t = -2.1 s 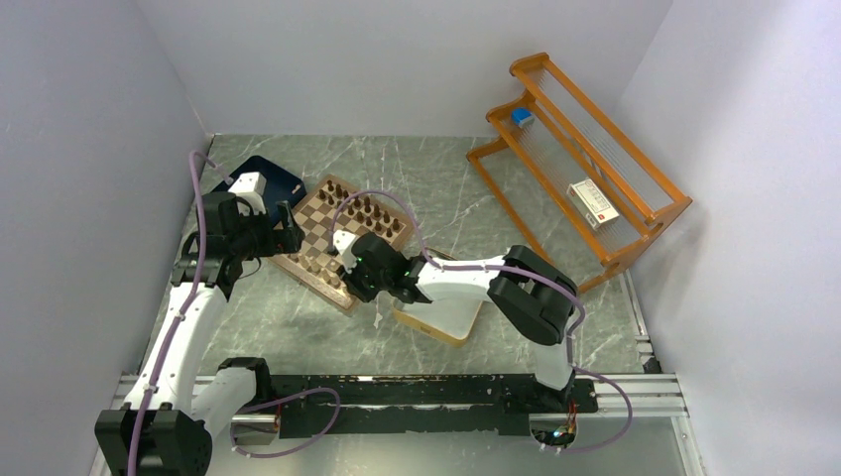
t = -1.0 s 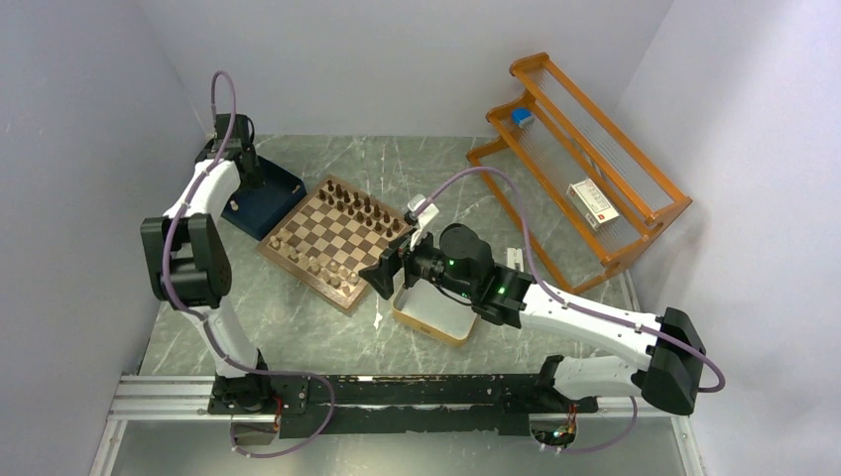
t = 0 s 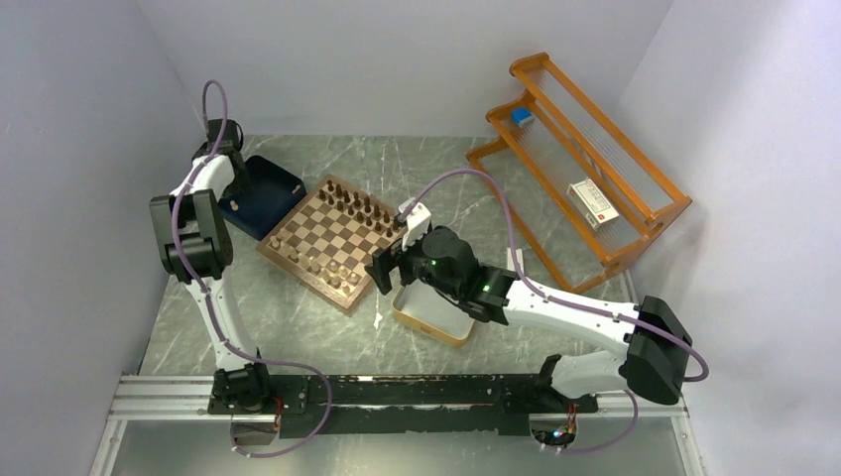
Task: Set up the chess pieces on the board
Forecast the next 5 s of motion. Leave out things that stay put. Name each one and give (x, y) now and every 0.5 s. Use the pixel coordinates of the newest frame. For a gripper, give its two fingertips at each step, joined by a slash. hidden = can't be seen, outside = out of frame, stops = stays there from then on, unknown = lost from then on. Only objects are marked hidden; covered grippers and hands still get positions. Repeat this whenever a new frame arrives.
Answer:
light wooden chess piece: (234, 205) (234, 205) (234, 205) (234, 205) (242, 200) (249, 196) (257, 191) hidden hidden hidden hidden
robot's left gripper: (230, 197)/(241, 194) (231, 200)/(241, 198) (233, 200)/(238, 199) (238, 205)/(242, 204) (240, 203)/(244, 202) (239, 193)/(242, 192) (254, 190)/(258, 189) (296, 194)/(300, 194) (303, 223)/(306, 222) (292, 223)/(296, 223) (291, 230)/(294, 230)

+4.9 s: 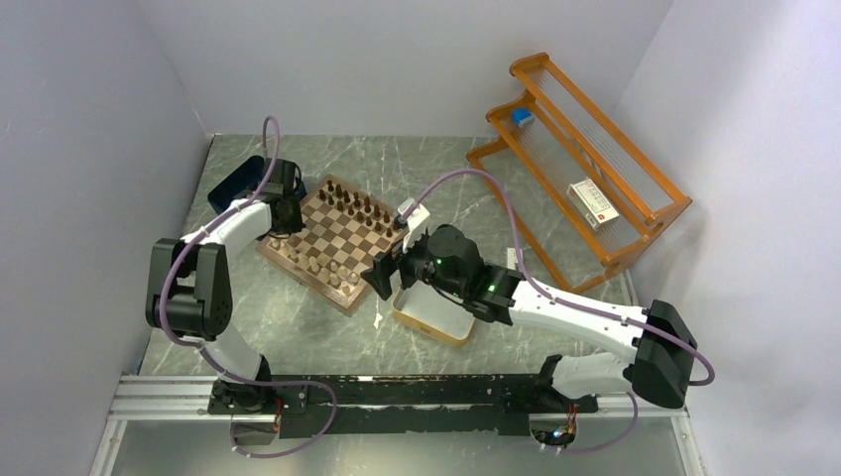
robot's left gripper: (291, 230)/(294, 230) (290, 235)/(294, 235) (290, 237)/(294, 236) (287, 240)/(297, 239) (285, 223)/(297, 221) (260, 217)/(278, 212) (234, 202)/(257, 196) (244, 207)/(266, 204) (251, 221)/(266, 219) (258, 209)/(260, 209) (255, 200)/(264, 198)

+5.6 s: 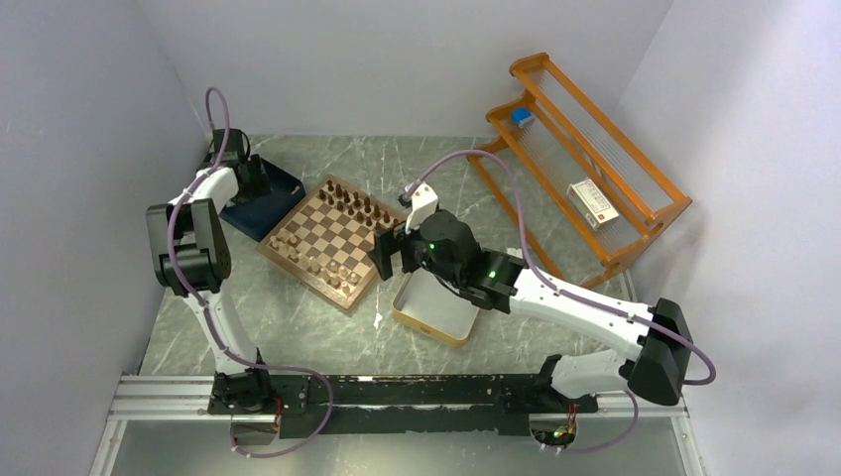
dark blue tray: (259, 199) (259, 199) (259, 199) (259, 199) (256, 203) (253, 205) (253, 205) (256, 202) (258, 193) (260, 184) (260, 181)
robot's left gripper: (242, 201)/(265, 194) (234, 176)/(264, 160) (245, 188)/(263, 178) (238, 199)/(255, 187) (230, 218)/(247, 206) (223, 215)/(243, 200) (215, 230)/(232, 211) (226, 234)/(231, 229) (221, 200)/(221, 200) (223, 185)/(223, 185) (224, 178)/(228, 178)
robot's right gripper: (370, 252)/(405, 232) (382, 256)/(417, 238) (389, 242)/(428, 227) (390, 251)/(426, 228) (402, 241)/(438, 218) (399, 237)/(435, 214) (396, 236)/(431, 213) (396, 240)/(432, 219) (396, 239)/(432, 217) (394, 240)/(430, 218) (390, 236)/(425, 214)

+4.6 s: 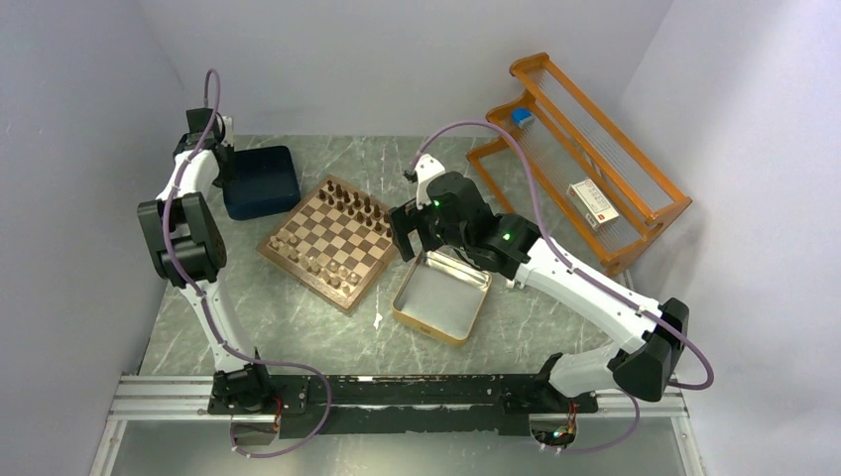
light wooden chess piece: hidden hidden hidden (230, 195) hidden hidden hidden (242, 199) (247, 201) (239, 195) (231, 189)
robot's left gripper: (223, 182)/(224, 182) (215, 172)/(227, 172) (215, 169)/(230, 162) (242, 194)/(252, 178) (260, 206)/(267, 193) (264, 212)/(268, 204) (252, 201)/(252, 201) (231, 192)/(231, 192) (238, 194)/(238, 194) (223, 183)/(223, 183) (216, 168)/(216, 168)

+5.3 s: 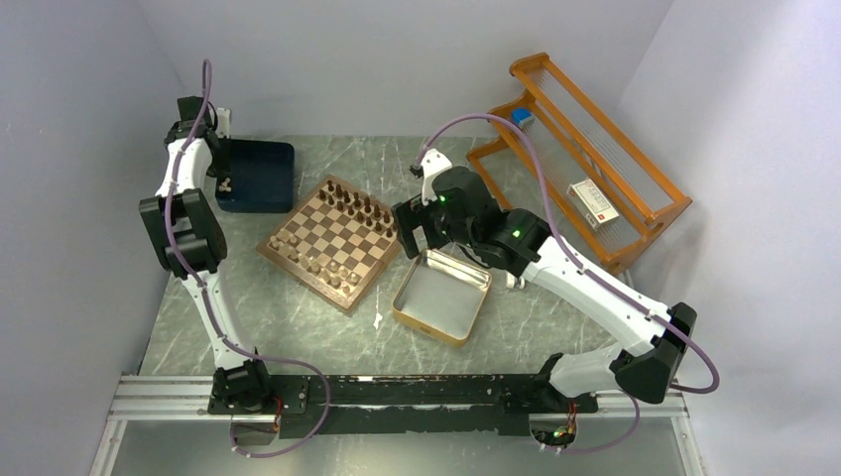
dark blue tray: (255, 175) (256, 178) (258, 181) (258, 181) (259, 181) (264, 179) (267, 178) (270, 182) (274, 183) (271, 189) (271, 189)
light wooden chess piece: (225, 184) (228, 189) (231, 193) hidden hidden (239, 166) (241, 164) (244, 170) (250, 173) (249, 182) (248, 183)
robot's left gripper: (221, 174)/(221, 174) (209, 169)/(229, 169) (218, 186)/(233, 169) (236, 215)/(247, 195) (249, 218)/(256, 204) (239, 203)/(240, 203) (229, 185)/(230, 185) (237, 195)/(237, 195) (243, 197)/(243, 197) (243, 207)/(245, 205) (244, 211)/(246, 208)

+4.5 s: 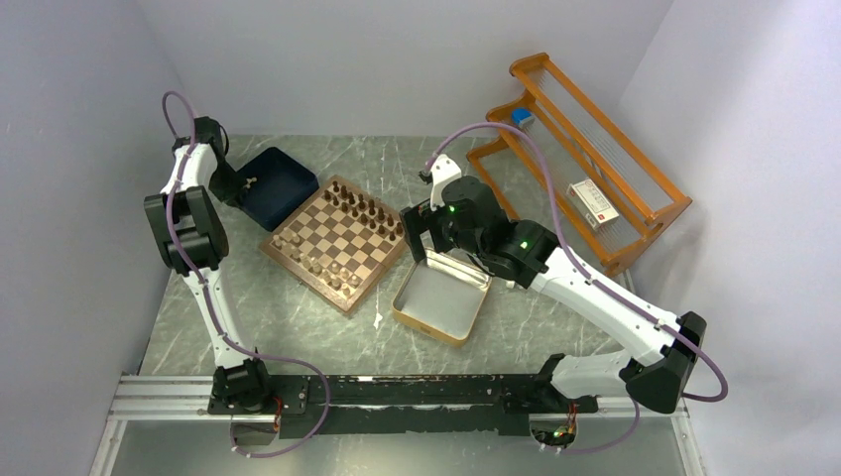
robot's left gripper: (243, 207)/(245, 205) (243, 211)/(246, 208) (229, 181)/(236, 177) (241, 170)/(249, 165) (245, 188)/(253, 183) (237, 190)/(245, 183) (240, 189)/(247, 184) (245, 187)/(247, 185) (249, 191)/(251, 190) (257, 187)/(259, 186) (300, 185)/(302, 184)
robot's right gripper: (406, 236)/(443, 215) (407, 236)/(445, 215) (410, 237)/(447, 216) (409, 237)/(447, 216) (406, 234)/(445, 214) (405, 233)/(443, 214) (402, 230)/(440, 211) (401, 230)/(439, 210) (397, 225)/(436, 208) stops

